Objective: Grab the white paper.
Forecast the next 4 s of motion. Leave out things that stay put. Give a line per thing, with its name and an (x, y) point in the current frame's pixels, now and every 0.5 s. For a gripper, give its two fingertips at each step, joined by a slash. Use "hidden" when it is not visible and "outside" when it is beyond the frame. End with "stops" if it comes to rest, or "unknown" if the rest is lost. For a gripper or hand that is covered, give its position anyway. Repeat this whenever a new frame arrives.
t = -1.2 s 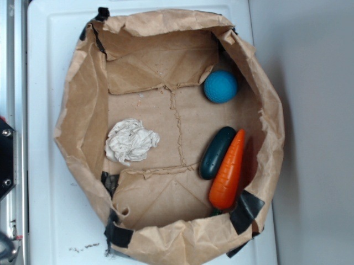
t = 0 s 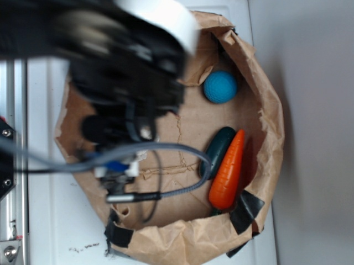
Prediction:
black robot gripper: (132, 88)/(125, 142) (139, 89)/(132, 143) (154, 94)/(147, 144) (173, 111)/(167, 156) (162, 116)/(154, 160) (148, 118)/(139, 162) (132, 118)/(122, 162) (132, 129)/(126, 155) (132, 120)/(128, 146)

